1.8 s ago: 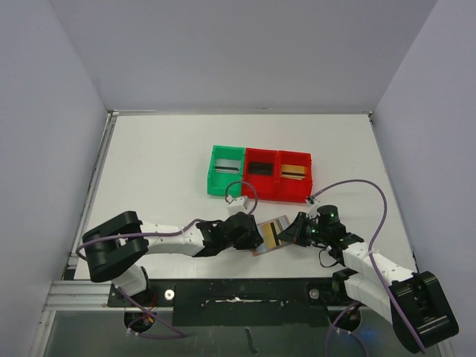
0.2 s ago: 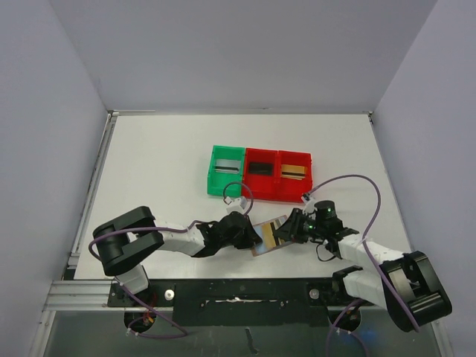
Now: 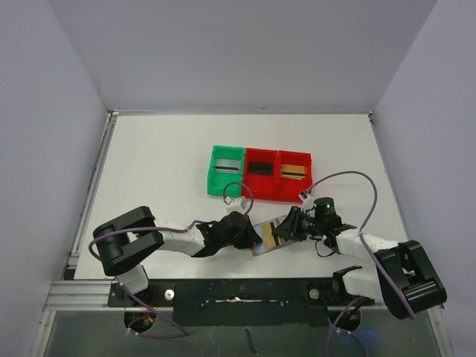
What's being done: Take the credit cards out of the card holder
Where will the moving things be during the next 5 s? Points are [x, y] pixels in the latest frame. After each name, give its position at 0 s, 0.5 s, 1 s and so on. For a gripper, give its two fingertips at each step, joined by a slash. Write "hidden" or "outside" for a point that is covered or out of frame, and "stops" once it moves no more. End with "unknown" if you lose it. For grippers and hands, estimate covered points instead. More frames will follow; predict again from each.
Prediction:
gold credit card: [271, 234] [282, 224] [298, 222] [301, 196] [294, 180] [290, 173] [291, 172] [293, 172] hidden hidden hidden
robot's left gripper: [261, 240]/[261, 240] [259, 240]/[259, 240] [252, 239]/[252, 239] [235, 232]/[241, 232] [211, 226]/[220, 224] [204, 229]/[213, 227] [202, 230]/[211, 228] [204, 228]/[213, 226] stops
robot's right gripper: [272, 233]/[274, 234] [283, 225]/[283, 225] [301, 221]/[301, 221] [303, 198]/[303, 198] [299, 175]/[299, 175] [298, 175]/[298, 175] [299, 174]/[299, 174] [296, 166]/[296, 166] [294, 167]/[294, 166] [295, 173]/[297, 167] [294, 173]/[297, 166]

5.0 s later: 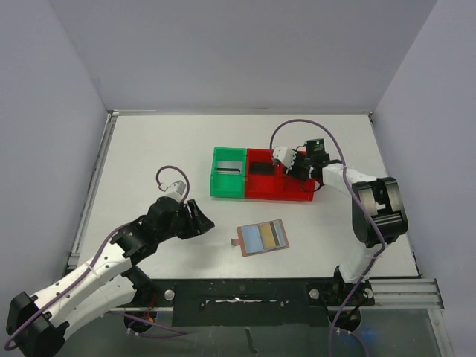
robot's left gripper: [205, 226]/[213, 224] [211, 224]/[219, 222] [224, 221]/[231, 218] [239, 226]/[245, 224] [247, 228]/[254, 226] [252, 229]/[259, 226] [256, 231]/[263, 229] [259, 235]/[264, 233] [258, 238]/[262, 236] [257, 237]/[259, 236] [258, 237]/[258, 237]
robot's right gripper: [294, 172]/[297, 165] [298, 154]/[314, 150] [287, 193]/[298, 197] [266, 227]/[274, 228] [276, 230]/[279, 231] [277, 229]/[279, 230] [276, 233]/[277, 233] [274, 233]/[275, 233] stops

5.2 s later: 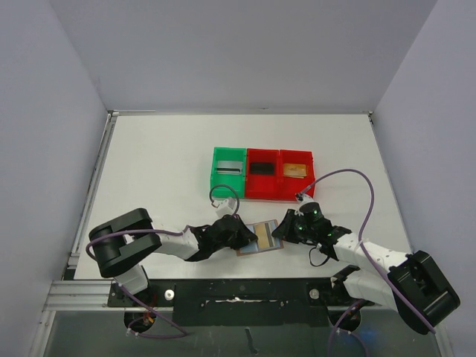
robot's right gripper: [272, 235]/[273, 235] [272, 235]/[273, 235] [271, 235]/[273, 235] [270, 234]/[272, 235] [270, 234]/[273, 235] [271, 233]/[275, 234] [268, 236]/[269, 236] [268, 236]/[269, 236] [268, 236]/[269, 237] [268, 236]/[270, 236] [259, 233]/[263, 233]

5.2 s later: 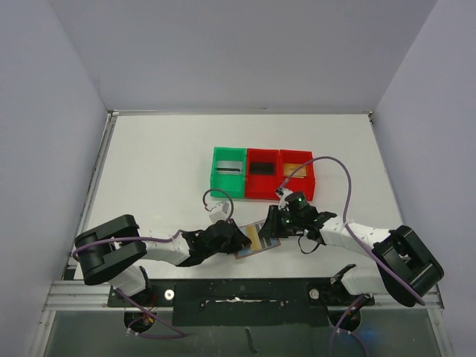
gold credit card: [256, 238] [257, 238] [257, 238] [257, 238] [257, 238] [257, 238] [251, 239] [245, 240] [243, 235] [245, 229] [249, 228]
robot's left gripper: [250, 241]/[251, 241] [252, 240]/[256, 239] [252, 240]/[256, 238] [251, 241]/[255, 238] [251, 241]/[252, 241] [253, 242]/[253, 242] [248, 243]/[248, 243] [241, 243]/[241, 243] [240, 238]/[240, 238] [240, 232]/[240, 232] [245, 232]/[245, 232]
robot's right gripper: [259, 235]/[262, 235] [261, 235]/[264, 236] [261, 234]/[264, 235] [261, 235]/[263, 236] [261, 237]/[263, 237] [261, 237]/[263, 237] [262, 237]/[264, 237] [260, 235]/[266, 236] [265, 220]/[276, 224] [261, 221]/[268, 223] [255, 222]/[257, 223]

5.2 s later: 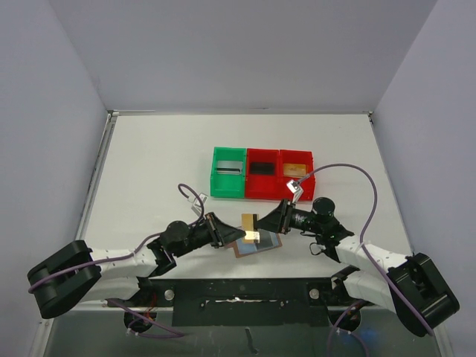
gold credit card: [250, 228] [252, 224] [263, 215] [294, 184] [296, 173] [292, 171] [291, 169] [293, 169] [294, 170] hidden hidden
robot's left gripper: [245, 232]/[245, 232] [247, 229]/[247, 229] [243, 230]/[247, 229] [232, 236]/[240, 233] [232, 235]/[242, 234] [228, 235]/[239, 234] [228, 232]/[239, 230] stops
robot's right gripper: [254, 224]/[256, 224] [255, 224]/[255, 224] [265, 212]/[265, 212] [298, 175]/[298, 175] [301, 173]/[301, 173] [301, 173]/[301, 173] [298, 170]/[298, 170] [296, 166]/[296, 166] [294, 163]/[294, 163] [293, 174]/[294, 164] [291, 171]/[295, 159]

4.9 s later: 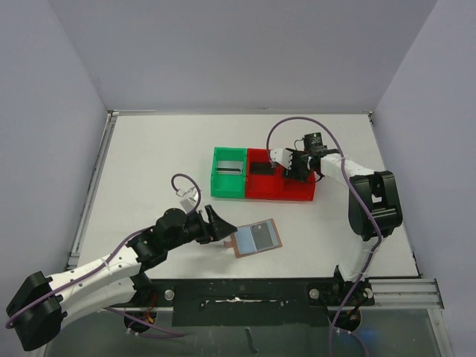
robot's left gripper: [225, 230]/[236, 228] [225, 231]/[236, 228] [226, 231]/[236, 228] [225, 229]/[235, 226] [225, 229]/[235, 226] [225, 229]/[235, 226] [225, 229]/[235, 226] [226, 233]/[236, 230] [238, 243]/[250, 242] [237, 242]/[244, 241] [236, 247]/[239, 246]
robot's right gripper: [292, 175]/[294, 165] [295, 143]/[302, 138] [289, 171]/[291, 171] [289, 179]/[291, 179] [288, 177]/[290, 177] [288, 174]/[292, 174] [286, 158]/[303, 160] [284, 186]/[302, 193] [259, 228]/[272, 229] [263, 232]/[270, 233] [264, 234]/[267, 235]

